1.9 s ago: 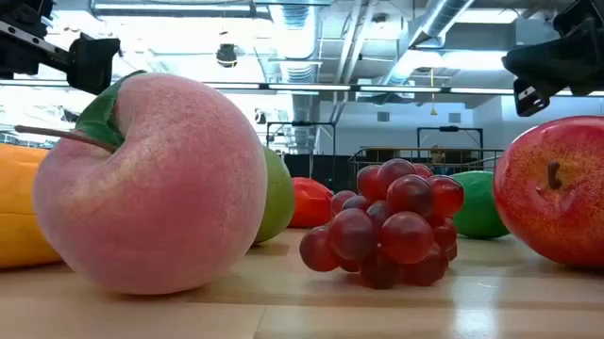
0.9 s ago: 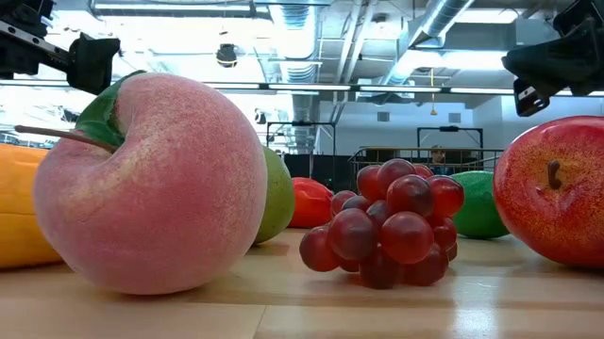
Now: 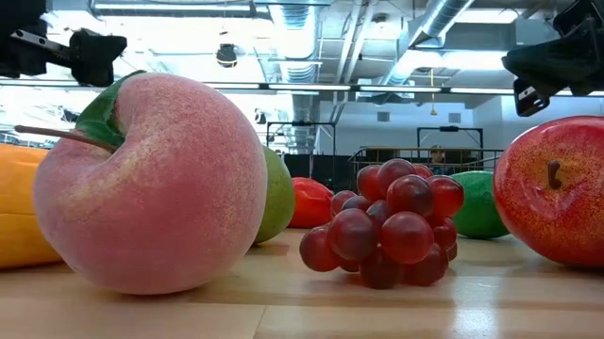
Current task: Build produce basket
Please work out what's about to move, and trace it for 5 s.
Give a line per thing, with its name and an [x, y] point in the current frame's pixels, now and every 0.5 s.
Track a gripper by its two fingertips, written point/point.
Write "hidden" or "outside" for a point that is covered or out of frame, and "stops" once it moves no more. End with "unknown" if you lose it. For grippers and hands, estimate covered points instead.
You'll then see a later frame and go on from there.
red apple: [571, 191] [571, 191] [571, 191] [571, 191] [571, 191] [571, 191] [571, 191] [571, 191] [571, 191] [571, 191] [554, 190]
robot's left gripper: [120, 42]/[38, 1] [117, 61]/outside [146, 100]/[143, 42] [146, 106]/[146, 51] [145, 107]/[148, 53] [144, 27]/outside outside outside [154, 3]/outside [153, 23]/outside [152, 29]/outside
robot's right gripper: [505, 63]/[498, 70] [505, 63]/[498, 70] [505, 63]/[498, 70] [483, 47]/[480, 57] [474, 57]/[472, 66] outside outside outside outside/[579, 110] outside/[550, 165] outside/[545, 208]

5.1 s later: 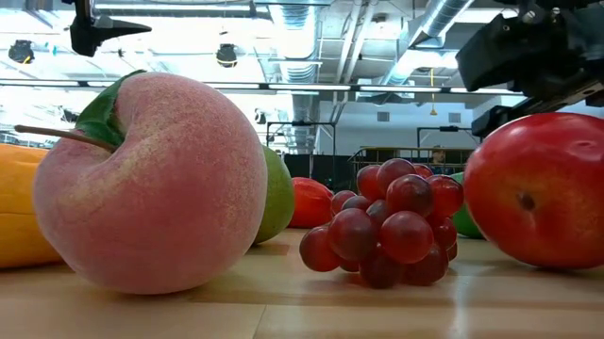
red apple: [549, 190] [557, 191] [559, 192] [582, 191] [560, 192] [575, 191] [580, 191] [569, 192] [575, 191] stops
yellow apple: hidden hidden [561, 94] [451, 83] [443, 125] [448, 162] [451, 184] hidden hidden hidden hidden
robot's right gripper: outside/[548, 210] outside/[556, 206] [569, 51]/[528, 104] [419, 60]/[433, 83] [420, 121]/[446, 128] [424, 164]/[454, 165] [431, 189]/[464, 186] [445, 191]/[477, 185] [445, 191]/[482, 184] [446, 190]/[483, 183] [402, 123]/[428, 125]

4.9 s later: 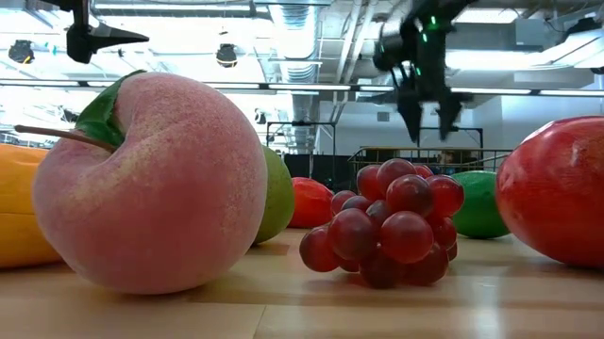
red apple: [576, 191] [579, 191] [579, 191] [579, 191] [579, 191] [593, 192] [602, 192] stops
robot's right gripper: [413, 140]/[442, 139] [421, 57]/[437, 78] outside/[503, 9] outside/[496, 49] [589, 68]/[506, 124] outside/[533, 203] outside/[557, 192] outside outside [593, 30]/[567, 84] outside

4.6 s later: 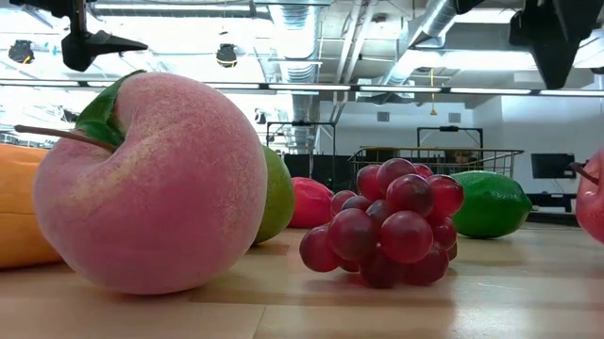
red apple: [602, 194] [602, 194] [602, 194] [602, 194] [602, 195] [600, 181] [517, 57] [442, 94] [441, 147] [442, 169] hidden
robot's right gripper: [589, 38]/[566, 88] outside outside outside outside outside [514, 24]/[523, 65] [430, 85]/[456, 96] [427, 149]/[454, 150] [428, 175]/[456, 173] [433, 178]/[461, 175]

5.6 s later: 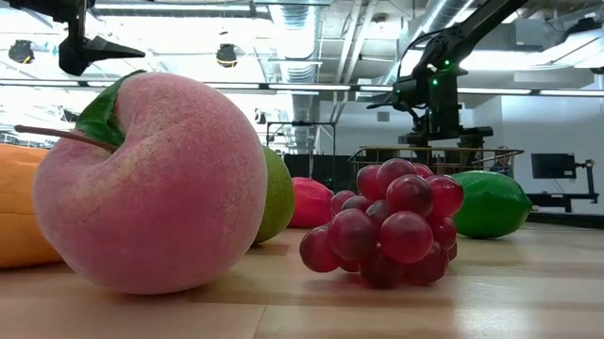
dark red fruit: hidden hidden hidden hidden hidden hidden hidden [602, 135] [481, 82] [390, 68] [398, 124]
robot's left gripper: [145, 55]/[153, 3] [145, 54]/[153, 3] [146, 52]/outside [144, 54]/outside [143, 57]/[147, 1] [141, 59]/[145, 4] [140, 61]/[144, 6] [140, 61]/[144, 6] [140, 61]/[143, 5] [137, 67]/[142, 13] [134, 76]/[143, 27]
robot's right gripper: [429, 179]/[466, 175] [430, 152]/[464, 153] [442, 69]/[463, 94] outside outside/[565, 4] outside outside outside outside/[417, 21] [393, 60]/[407, 63] [395, 117]/[400, 122]

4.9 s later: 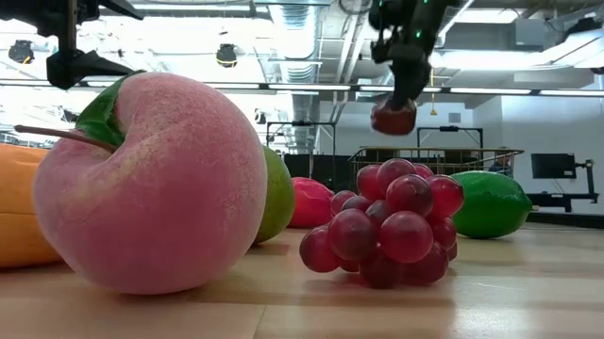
dark red fruit: [394, 117] [418, 154] [429, 181] hidden hidden hidden hidden hidden hidden hidden hidden
green lime: [482, 204] [482, 204] [482, 204] [482, 204] [482, 204] [482, 204] [482, 204] [484, 204] [486, 204] [487, 204] [459, 162]
robot's left gripper: [135, 73]/[143, 22] [132, 82]/[143, 34] [133, 82]/[146, 36] [133, 82]/[147, 36] [133, 82]/[147, 36] [133, 82]/[147, 36] [133, 82]/[146, 36] [130, 86]/[143, 41] [128, 89]/[142, 45] stops
robot's right gripper: [394, 110]/[400, 114] [418, 148]/[420, 154] [430, 177]/[427, 179] [445, 189]/[440, 190] [448, 187]/[442, 187] [442, 161]/[438, 165] [445, 83]/[450, 109] [450, 86]/[447, 112] [473, 166]/[471, 184] [484, 207]/[483, 219] [437, 129]/[437, 150]

